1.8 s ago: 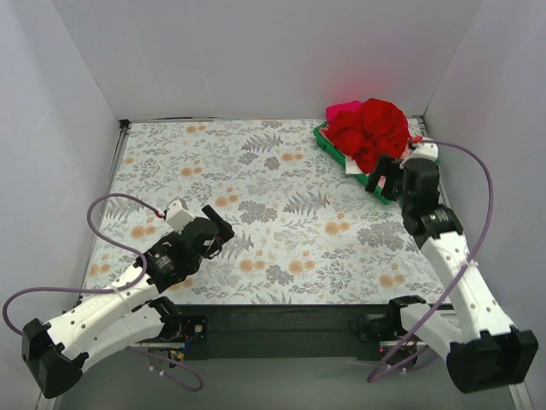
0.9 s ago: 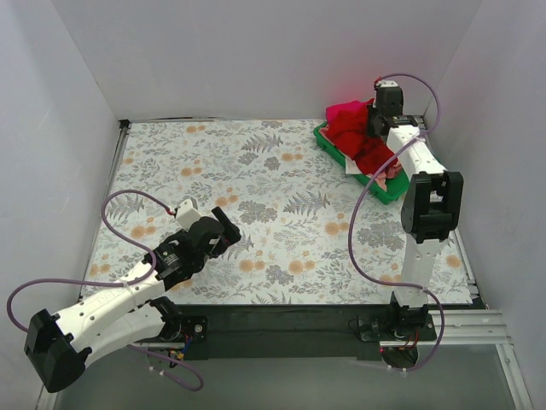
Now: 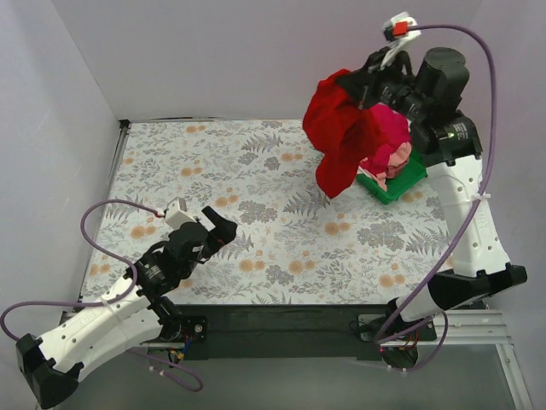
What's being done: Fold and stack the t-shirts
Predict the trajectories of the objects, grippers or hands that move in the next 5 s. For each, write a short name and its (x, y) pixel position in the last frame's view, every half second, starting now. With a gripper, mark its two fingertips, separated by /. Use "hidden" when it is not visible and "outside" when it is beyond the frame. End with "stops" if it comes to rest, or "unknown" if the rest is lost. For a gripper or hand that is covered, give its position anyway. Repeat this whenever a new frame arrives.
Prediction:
red t-shirt: (341, 131) (280, 207) (270, 231) (270, 231) (270, 231) (270, 231) (270, 230) (275, 229) (280, 227) (283, 221) (291, 203)
robot's left gripper: (212, 239)/(236, 223) (202, 255)/(225, 235) (197, 266)/(221, 245) (195, 269)/(219, 248) (190, 272)/(214, 251) (192, 273)/(216, 251) (198, 268)/(219, 245) (199, 268)/(216, 246) (198, 261)/(209, 247) (208, 246)/(209, 244) (192, 175)/(193, 173)
robot's right gripper: (338, 78)/(338, 77) (301, 141)/(302, 140) (333, 206)/(361, 206) (262, 275)/(282, 254) (241, 283)/(257, 264) (252, 274)/(252, 274) (279, 236)/(279, 236) (353, 222)/(353, 222) (351, 225)/(351, 225) (352, 223)/(352, 223) (360, 175)/(360, 175)

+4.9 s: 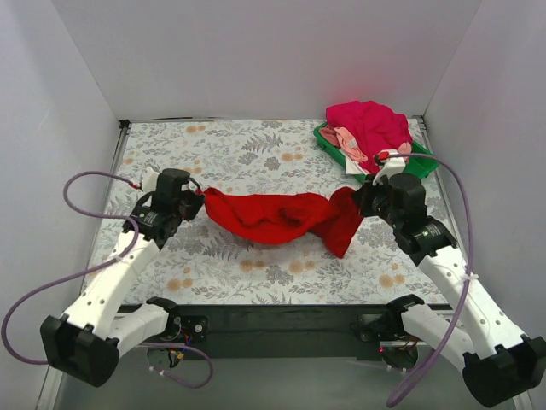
red t-shirt: (286, 217) (284, 181) (272, 194) (266, 201) (254, 143) (259, 128) (260, 179) (260, 199) (261, 214) (262, 222) (262, 222)
robot's left gripper: (201, 198)/(202, 197) (143, 121)/(143, 119) (60, 122)/(60, 120) (133, 71)/(134, 69) (128, 17)/(130, 15) (147, 130)/(148, 129) (183, 230)/(183, 228) (168, 248)/(168, 247) (163, 277)/(164, 274) (153, 261)/(162, 230) (191, 217)/(205, 192)
robot's right gripper: (354, 193)/(354, 193) (400, 127)/(400, 127) (475, 117)/(475, 117) (394, 54)/(394, 54) (334, 27)/(334, 27) (328, 135)/(328, 135) (326, 232)/(326, 232) (334, 255)/(334, 255) (335, 291)/(335, 291) (319, 267)/(347, 260) (319, 218)/(347, 217)

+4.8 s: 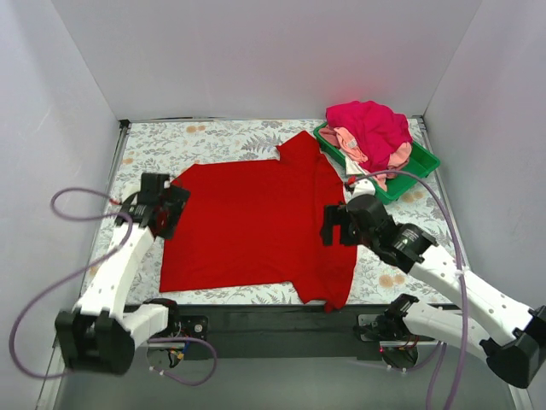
red t-shirt: (262, 222) (262, 222) (263, 222) (262, 228) (262, 228) (261, 227) (254, 218) (249, 212) stops
robot's left gripper: (175, 226)/(187, 197) (195, 218)/(211, 195) (192, 218)/(207, 194) (184, 226)/(200, 203) (179, 194)/(197, 172) (180, 185)/(197, 165) (172, 172)/(188, 152) (171, 163)/(187, 144) (159, 207)/(173, 179) (155, 273)/(163, 243) (150, 284)/(150, 255)
robot's right gripper: (321, 231)/(351, 228) (315, 222)/(340, 222) (328, 222)/(352, 225) (338, 230)/(363, 233) (308, 192)/(331, 188) (289, 168)/(310, 163) (281, 152)/(302, 147) (279, 145)/(299, 140) (276, 150)/(299, 137) (301, 224)/(326, 214) (304, 223)/(329, 213)

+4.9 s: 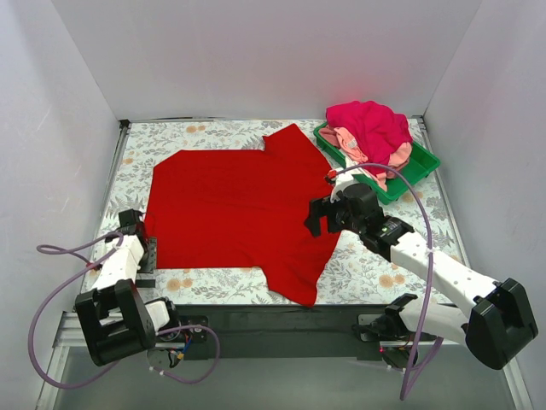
red t-shirt: (247, 210) (247, 210) (247, 210) (247, 210) (247, 210) (247, 211) (247, 211) (247, 205) (246, 198) (247, 194) (247, 191)
robot's left gripper: (151, 285)/(152, 256) (143, 273)/(142, 261) (141, 264)/(141, 263) (142, 263)/(142, 262) (143, 263)/(143, 262) (142, 266)/(142, 265) (146, 265)/(146, 263) (144, 244)/(144, 243) (146, 221)/(146, 219) (152, 210)/(152, 208) (154, 201)/(154, 199)
robot's right gripper: (305, 222)/(329, 212) (302, 233)/(325, 223) (293, 255)/(315, 242) (289, 304)/(302, 284) (292, 302)/(301, 288) (301, 295)/(301, 295) (305, 286)/(305, 286) (307, 248)/(307, 248) (310, 222)/(310, 222) (310, 204)/(310, 204) (311, 197)/(311, 197)

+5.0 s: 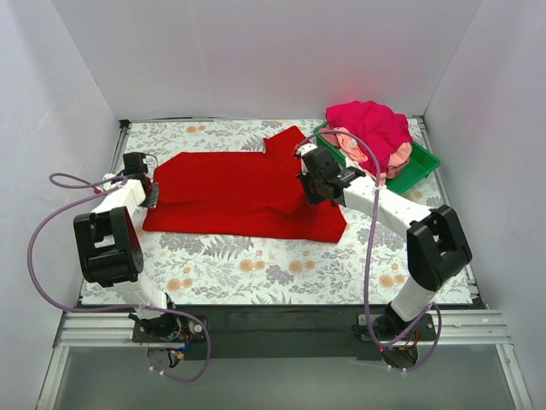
red t-shirt: (247, 190) (247, 189) (247, 189) (247, 189) (247, 189) (249, 193) (251, 205) (251, 221) stops
robot's left gripper: (154, 201)/(154, 199) (151, 202)/(157, 178) (163, 199)/(172, 173) (174, 218)/(184, 193) (171, 219)/(182, 195) (169, 219)/(182, 195) (168, 245)/(176, 218) (157, 238)/(166, 208) (169, 190)/(182, 171) (175, 201)/(186, 188) (176, 196)/(183, 187)
robot's right gripper: (311, 197)/(311, 197) (307, 182)/(320, 177) (291, 210)/(312, 199) (273, 208)/(292, 199) (258, 178)/(278, 171) (291, 222)/(312, 216) (299, 251)/(321, 243) (304, 259)/(327, 249) (304, 252)/(327, 241) (309, 253)/(333, 242) (309, 254)/(333, 242)

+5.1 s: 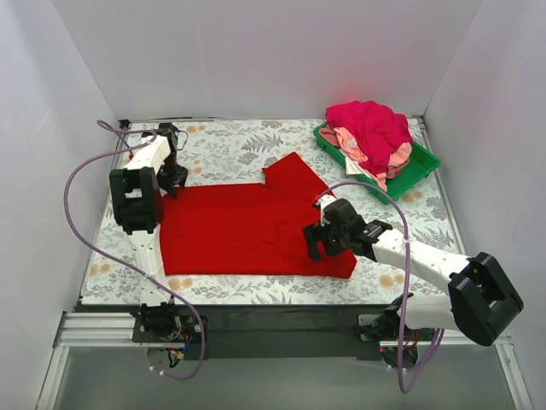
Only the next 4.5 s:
red t-shirt: (251, 225) (251, 225) (251, 225) (251, 225) (251, 225) (251, 225) (250, 227) (248, 235) (247, 242) (247, 244)
robot's left gripper: (175, 197)/(182, 188) (177, 195)/(179, 192) (179, 197)/(180, 196) (180, 197)/(181, 196) (179, 197)/(180, 196) (179, 198)/(180, 197) (176, 197)/(177, 196) (175, 202)/(175, 201) (172, 212)/(172, 211) (174, 224)/(174, 223)
robot's right gripper: (309, 254)/(333, 242) (309, 254)/(333, 242) (294, 197)/(321, 187) (277, 156)/(301, 150) (280, 165)/(300, 157) (294, 167)/(297, 166) (299, 174)/(299, 174) (303, 199)/(303, 199) (306, 209)/(306, 209) (310, 218)/(310, 218)

